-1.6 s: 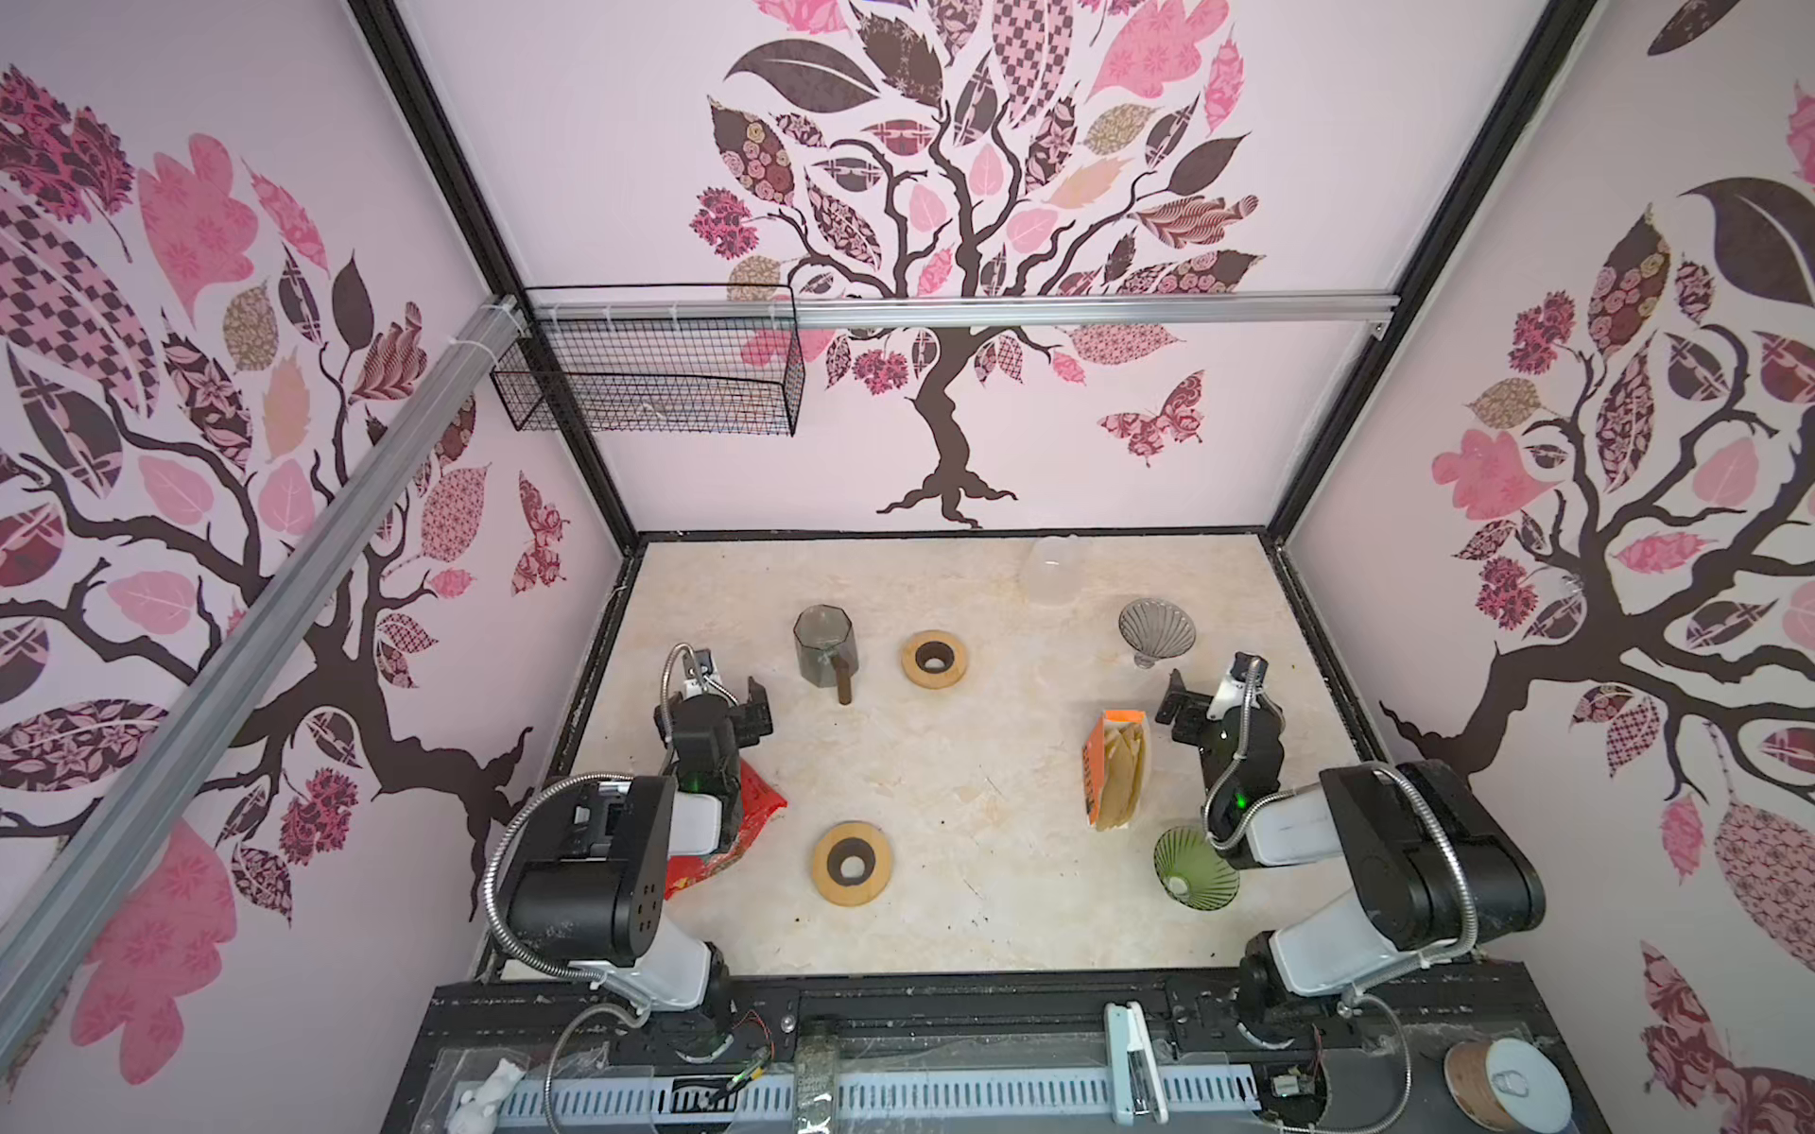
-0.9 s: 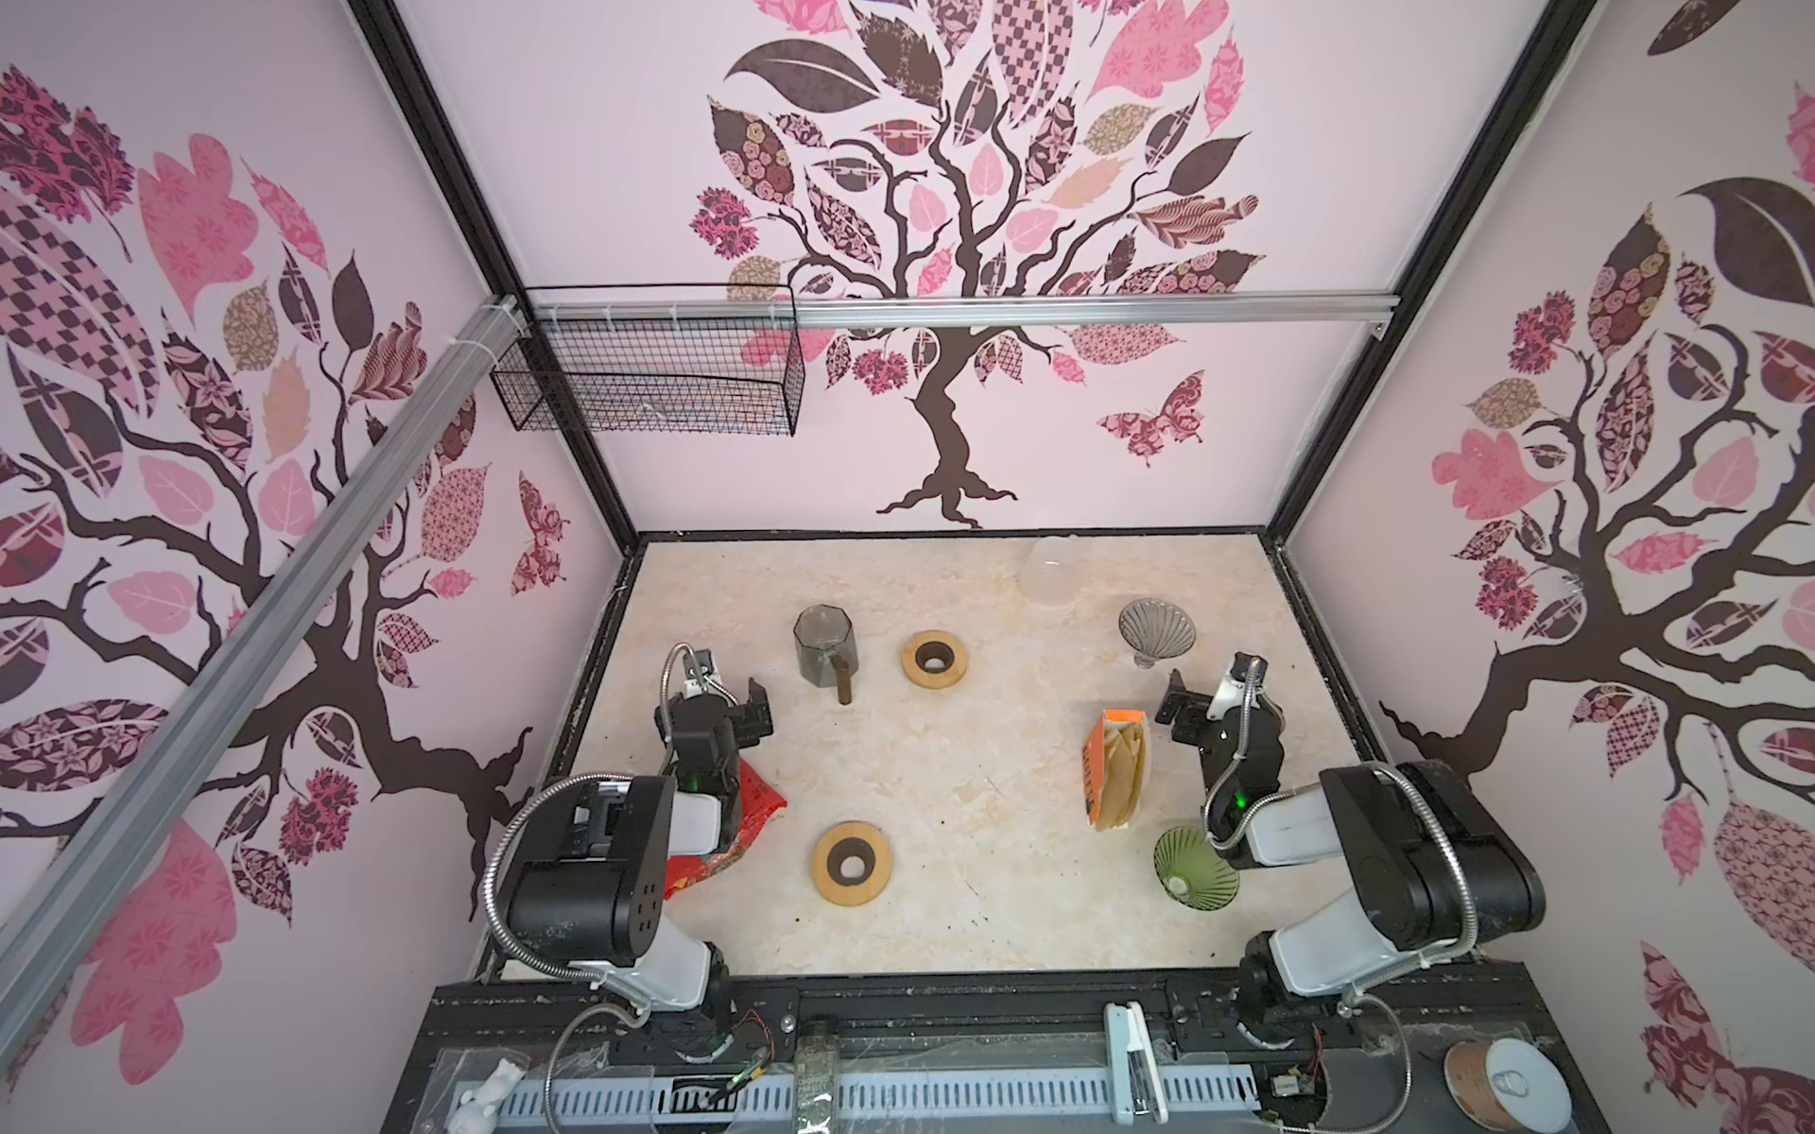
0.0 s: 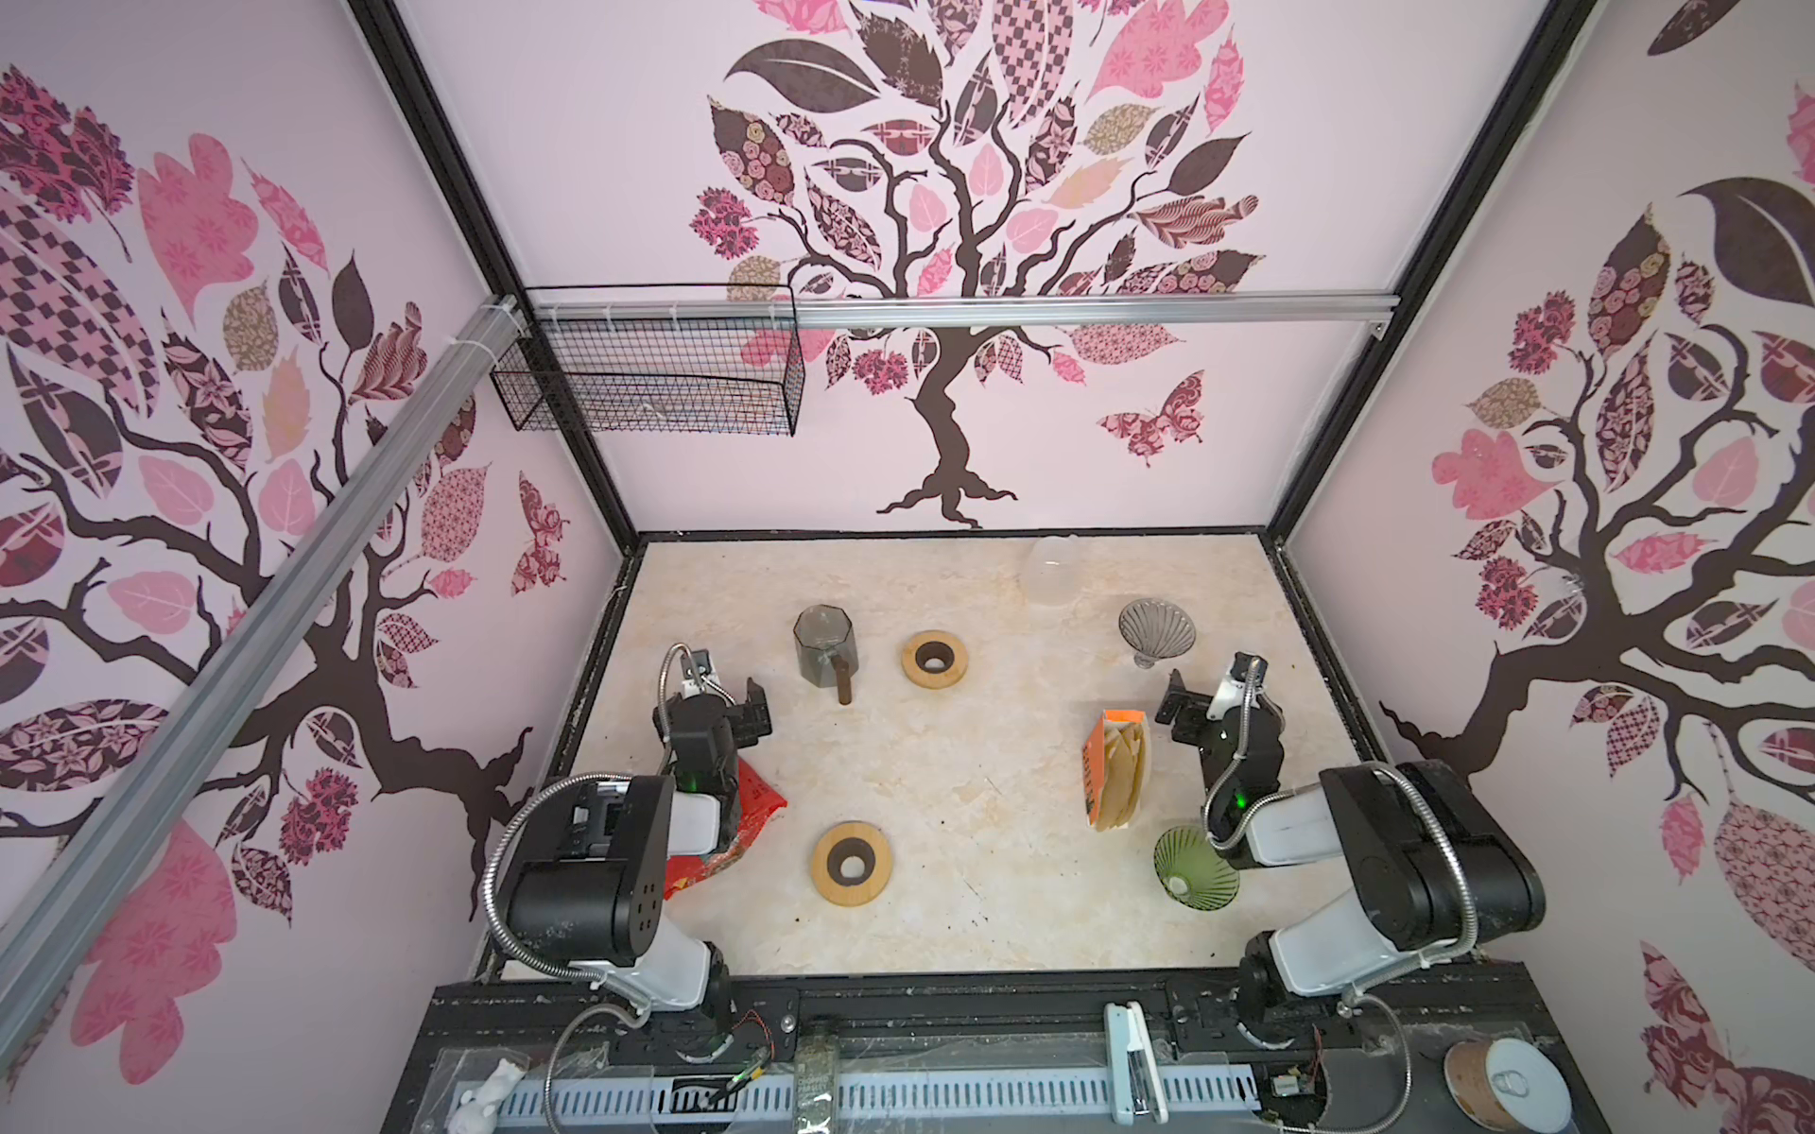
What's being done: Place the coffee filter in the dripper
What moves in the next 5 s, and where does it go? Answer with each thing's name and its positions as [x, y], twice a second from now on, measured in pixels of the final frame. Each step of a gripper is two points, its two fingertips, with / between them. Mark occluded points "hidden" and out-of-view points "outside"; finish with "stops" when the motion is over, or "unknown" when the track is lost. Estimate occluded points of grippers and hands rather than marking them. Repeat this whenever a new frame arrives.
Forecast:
grey glass carafe with brown handle: [825, 649] [825, 649] [825, 649] [825, 649] [825, 649] [826, 649] [828, 650] [839, 658] [865, 692] [886, 717] [896, 717]
left gripper: [754, 678]/[681, 680] [770, 653]/[717, 640] [786, 629]/[753, 600] [807, 612]/[785, 578] [839, 610]/[809, 596] [856, 610]/[822, 605] [862, 615]/[828, 613] [874, 631]/[840, 628] [899, 668]/[863, 665] [922, 697]/[885, 693] [936, 695]/[904, 684]
right gripper: [1174, 675]/[1242, 680] [1146, 666]/[1188, 653] [1119, 658]/[1134, 625] [1095, 660]/[1091, 614] [1079, 684]/[1070, 636] [1072, 695]/[1059, 646] [1072, 695]/[1058, 646] [1070, 695]/[1056, 646] [1066, 695]/[1052, 648] [1058, 698]/[1044, 654] [1047, 701]/[1034, 659]

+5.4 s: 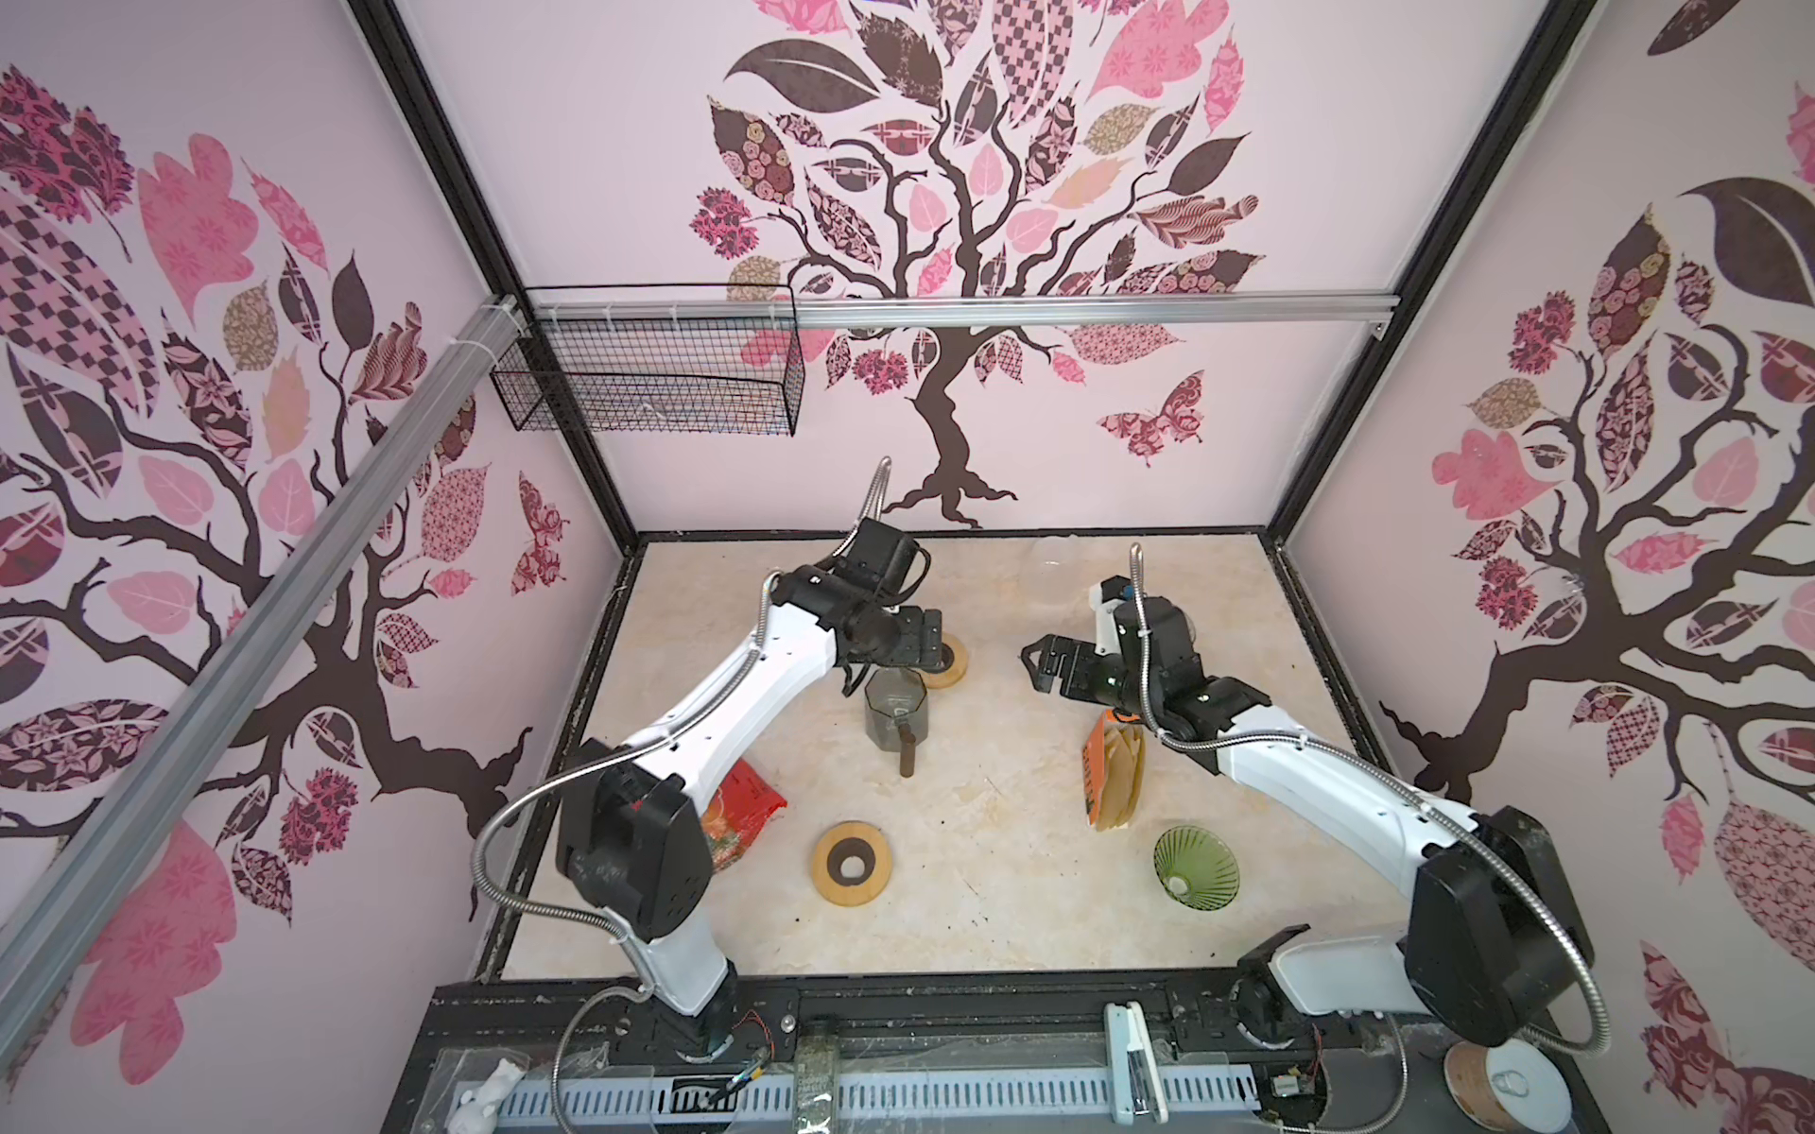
wooden ring holder: [933, 658] [933, 658] [933, 658] [933, 658] [933, 658] [931, 658] [927, 655] [930, 655] [943, 647] [953, 615] [957, 618]
left gripper: [939, 658]/[933, 615] [888, 695]/[885, 641] [883, 716]/[886, 664] [877, 738]/[887, 687] [879, 743]/[890, 689] [884, 741]/[897, 689] [884, 740]/[899, 688] [881, 740]/[898, 687] [879, 740]/[895, 689] [875, 741]/[889, 688] [869, 742]/[880, 684]
right gripper: [1035, 686]/[1024, 646] [1010, 661]/[998, 627] [992, 670]/[979, 641] [974, 679]/[960, 655] [965, 676]/[951, 655] [962, 670]/[948, 655] [955, 663]/[942, 652] [956, 663]/[944, 652] [969, 653]/[958, 644] [982, 624]/[970, 612] [989, 629]/[978, 615]

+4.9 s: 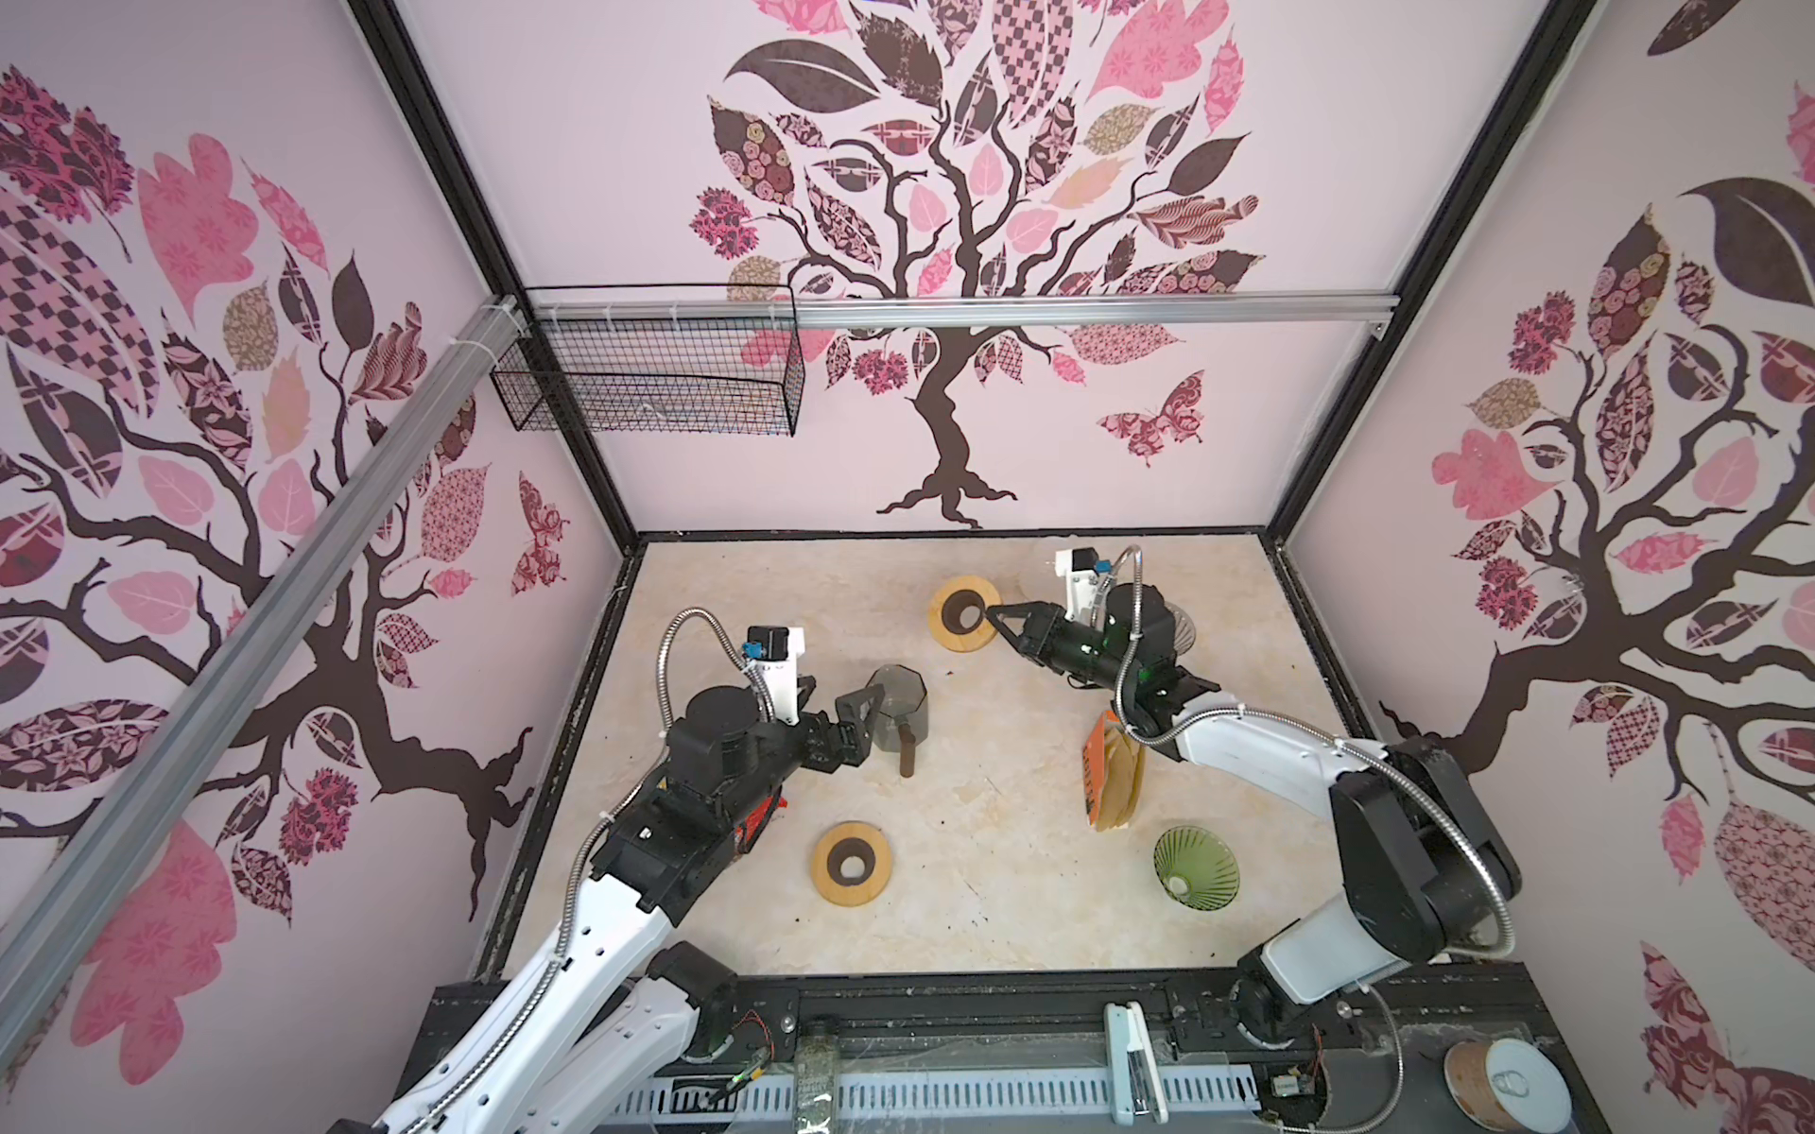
wooden ring holder: [964, 612] [927, 641] [913, 656] [899, 671] [893, 681] stops
right gripper: [995, 624]/[984, 610] [964, 649]/[953, 635] [949, 663]/[938, 649] [933, 678]/[922, 663] [927, 686]/[916, 672] [927, 689]/[916, 677] [928, 693]/[917, 680] [930, 696]/[919, 680] [933, 700]/[921, 680] [941, 698]/[929, 677] [976, 663]/[960, 633]

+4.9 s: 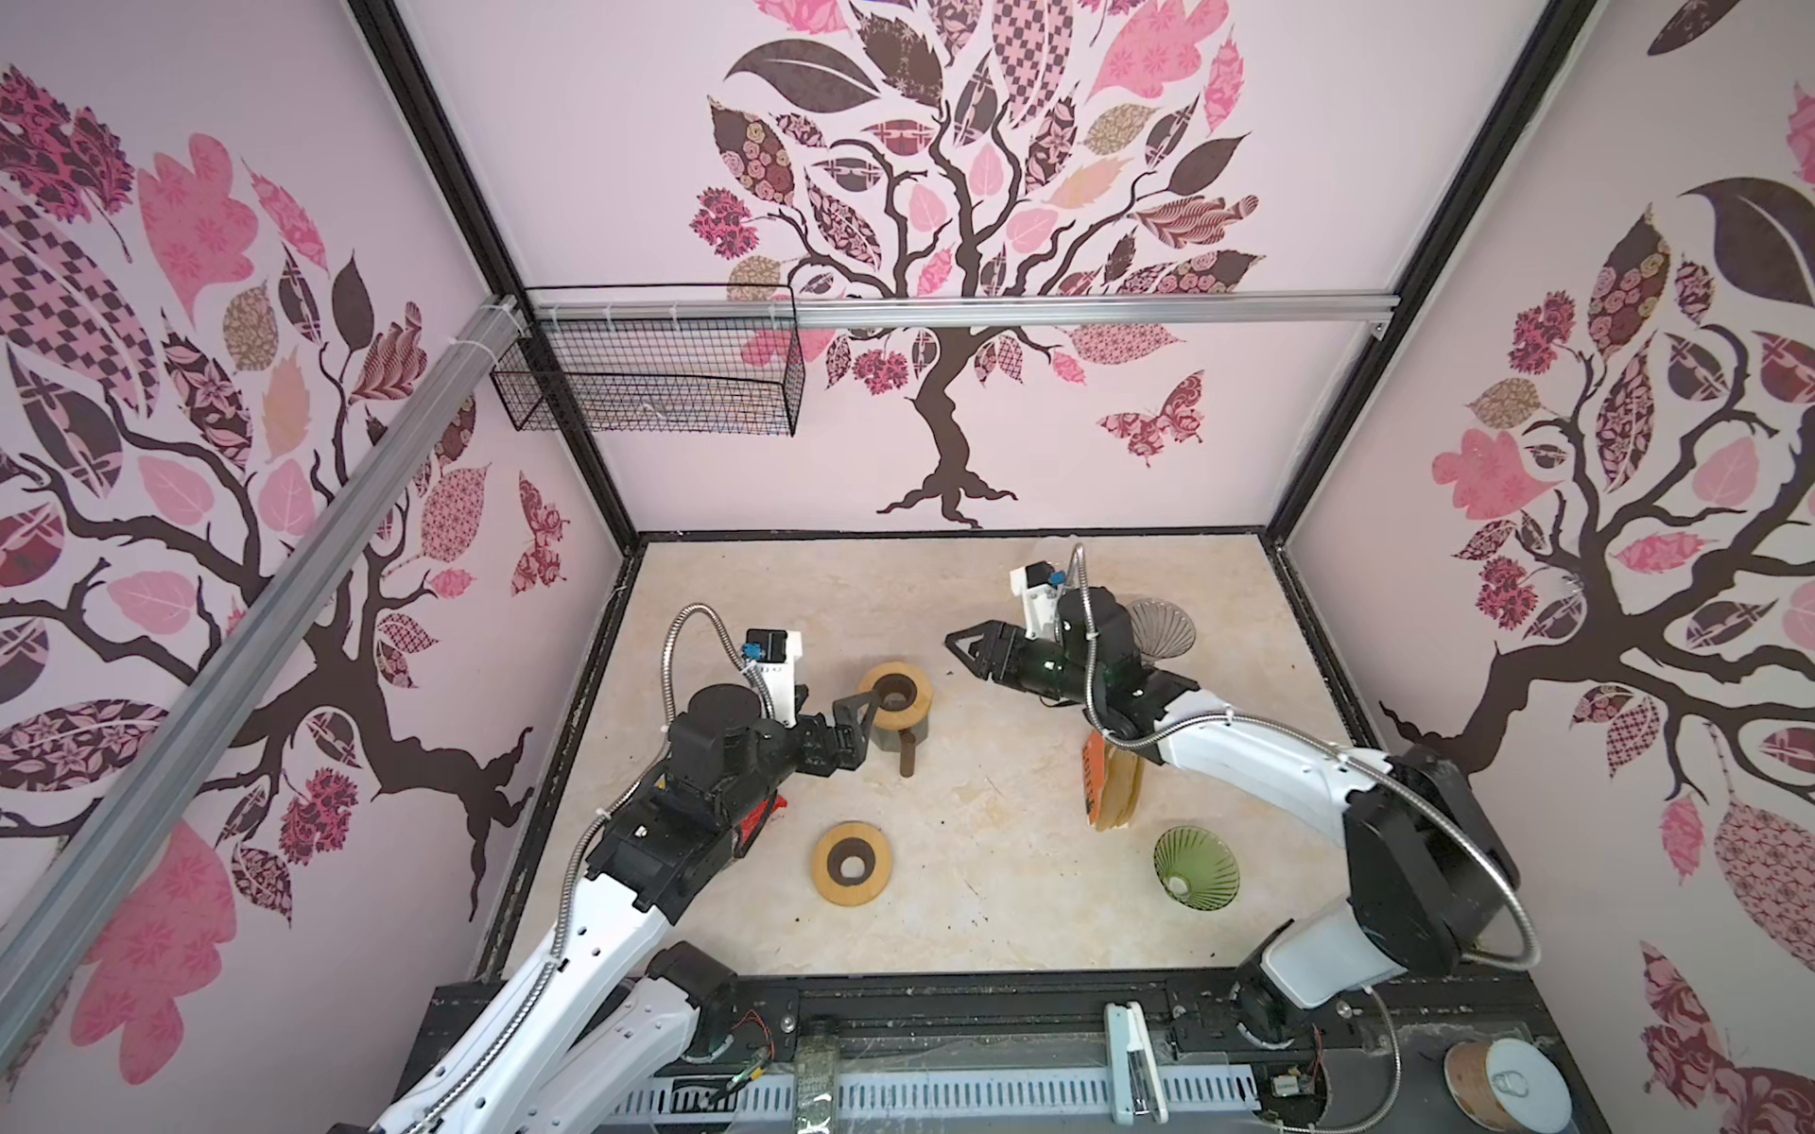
grey ribbed glass dripper: [1154, 629] [1154, 629] [1154, 629] [1154, 629] [1153, 629] [1151, 629] [1149, 629] [1149, 629] [1104, 627] [1036, 624] [969, 621]
left gripper: [865, 748]/[874, 695] [850, 759]/[863, 697] [833, 779]/[847, 714] [828, 782]/[843, 715] [827, 782]/[842, 714] [826, 782]/[841, 714] [825, 782]/[840, 714] [825, 782]/[839, 714] [828, 783]/[842, 718] stops
right gripper: [964, 666]/[947, 638] [1054, 641]/[1045, 604] [1157, 639]/[1142, 604] [1176, 648]/[1162, 624] [1174, 650]/[1160, 629] [1172, 651]/[1157, 632] [1169, 652]/[1155, 635] [1168, 652]/[1154, 635] [1128, 647]/[1115, 630] [1068, 639]/[1055, 623] [1007, 631]/[996, 617]

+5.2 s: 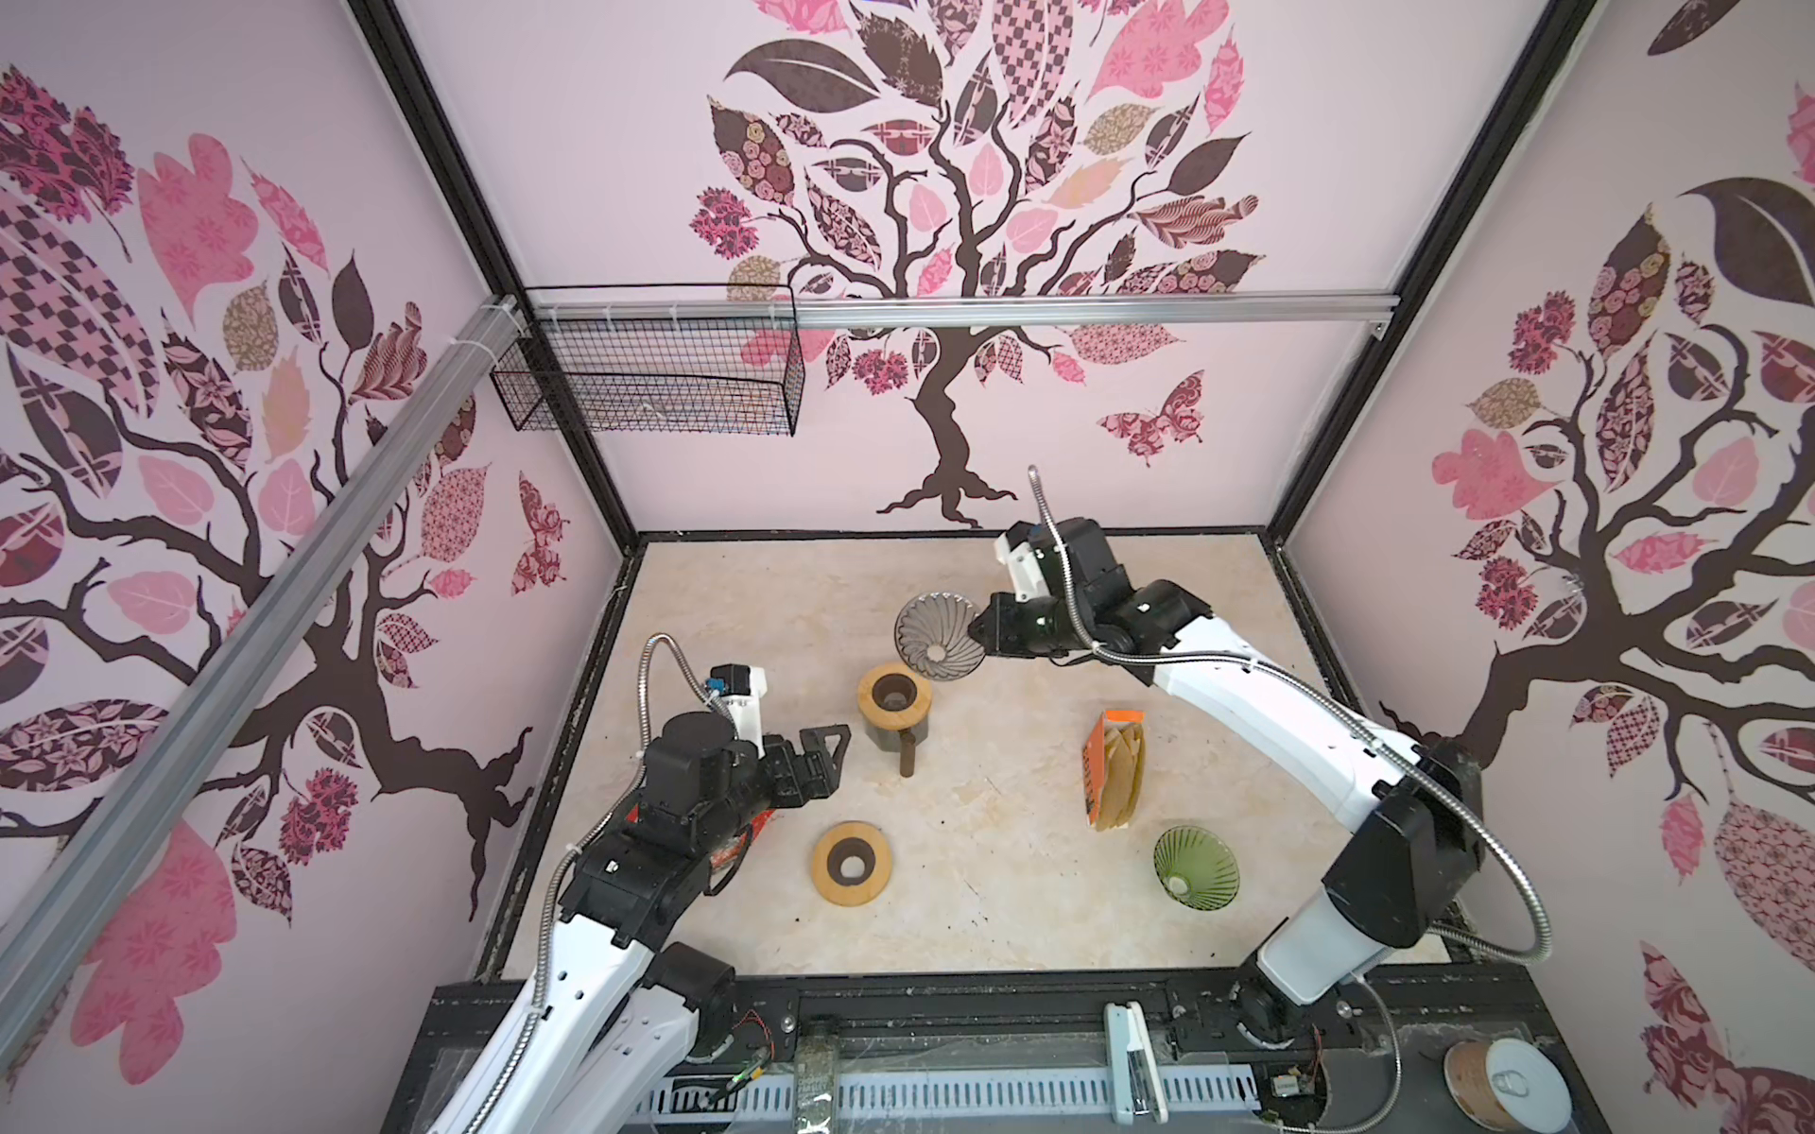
grey ribbed glass dripper: [939, 635] [911, 666] [896, 667] [894, 671] [890, 674] [886, 676] [885, 678] [883, 676] [879, 672] [885, 662] [888, 658]
left gripper: [834, 785]/[848, 726] [828, 782]/[839, 726] [828, 782]/[839, 726] [828, 782]/[839, 726] [828, 782]/[839, 726] [837, 759]/[846, 707] [844, 714]/[847, 674] [847, 689]/[845, 659] [851, 680]/[845, 658] [855, 670]/[849, 654] [856, 667]/[851, 653]
right gripper: [978, 644]/[967, 629] [951, 669]/[942, 655] [936, 667]/[924, 653] stops

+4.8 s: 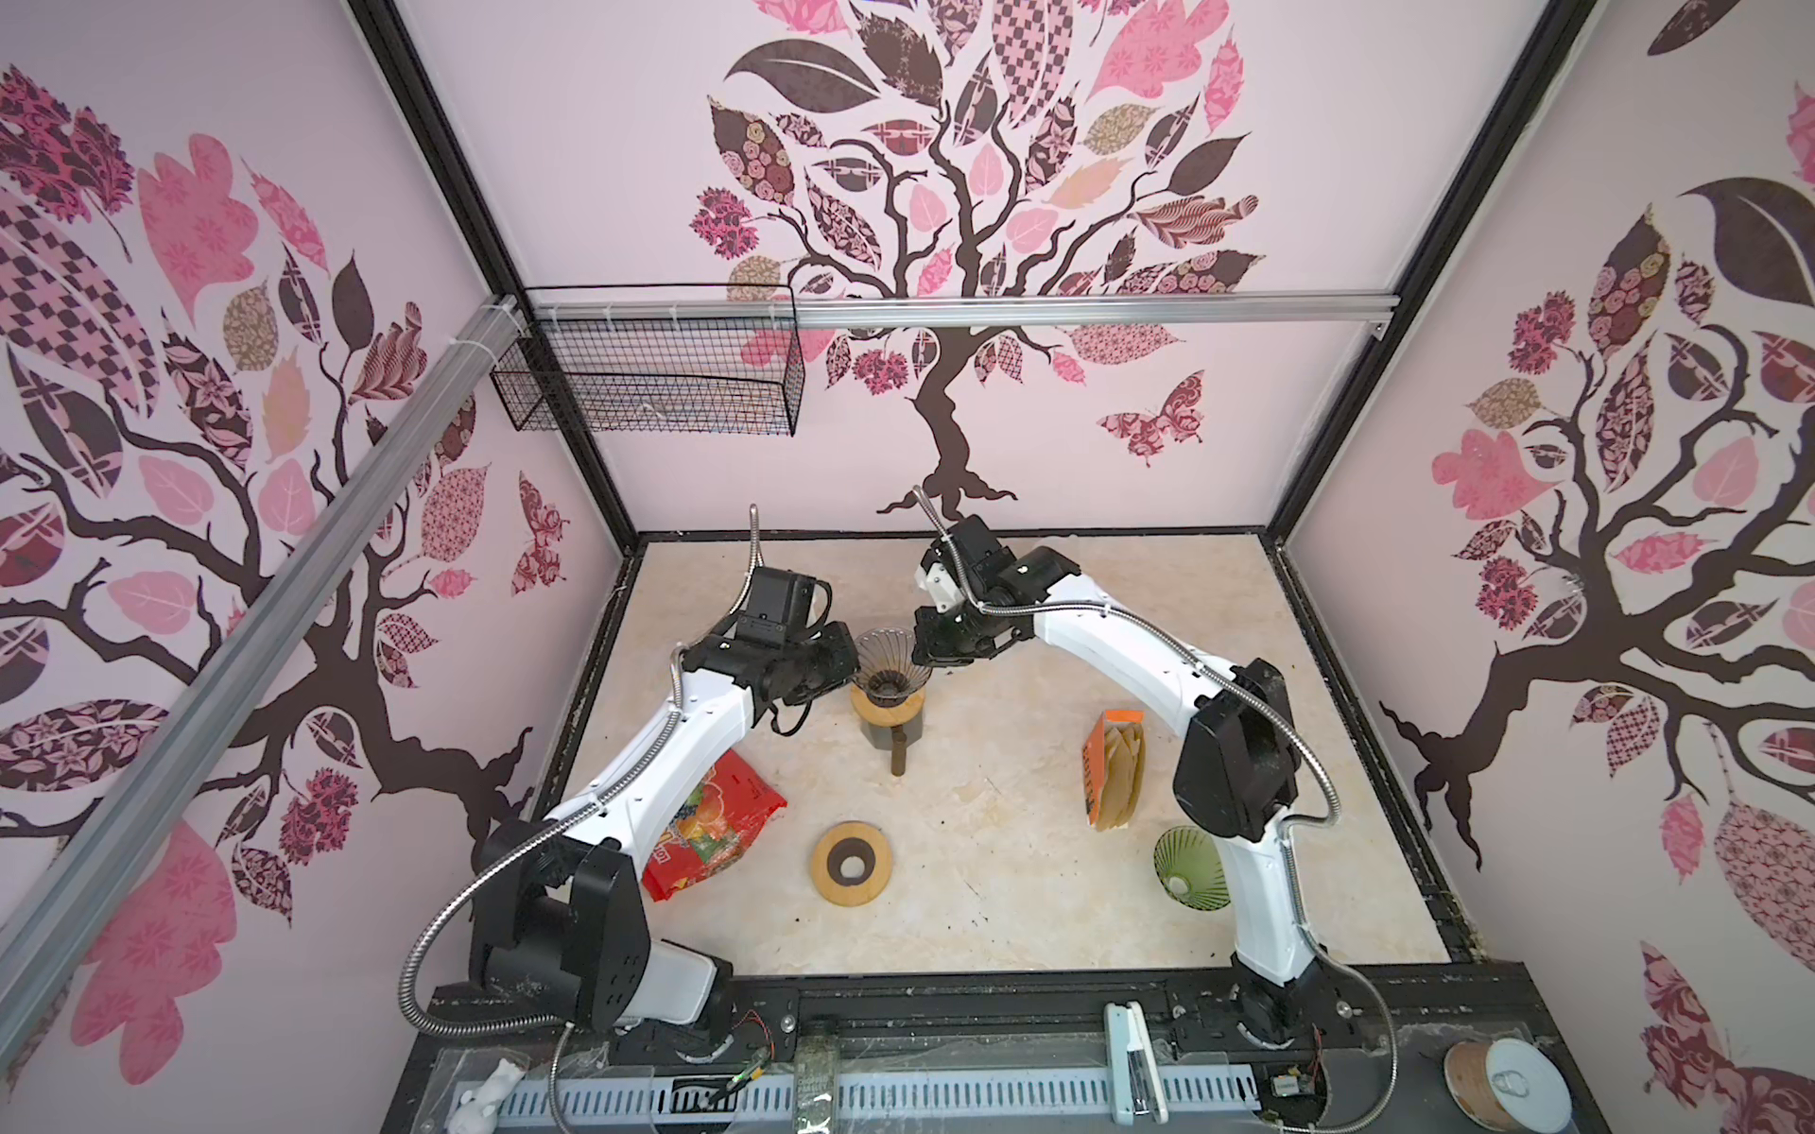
grey glass carafe with brown handle: [890, 717] [890, 717] [890, 717] [892, 717] [914, 709] [948, 697] stops
wooden ring holder: [888, 689] [888, 689] [888, 688] [891, 685] [918, 675] [953, 663] [959, 660] [951, 664] stops
grey ribbed glass dripper: [888, 658] [888, 658] [887, 658] [888, 656] [917, 648] [953, 637] [959, 635] [951, 642] stops
left gripper: [856, 666]/[851, 652] [856, 668]/[851, 654] [855, 670]/[850, 656] [856, 670]/[851, 656] [885, 658]/[880, 644] [923, 642]/[917, 628] [929, 636]/[924, 622] [920, 638]/[914, 624] [910, 641]/[905, 627] [902, 636]/[897, 614] [878, 644]/[885, 608]
right gripper: [925, 663]/[913, 652] [923, 661]/[911, 652] [920, 661]/[909, 652] [922, 659]/[910, 651] [951, 651]/[939, 643] [987, 644]/[976, 636] [993, 643]/[982, 635] [987, 649]/[976, 640] [981, 655]/[970, 646] [983, 650]/[972, 636] [1022, 646]/[1008, 616]

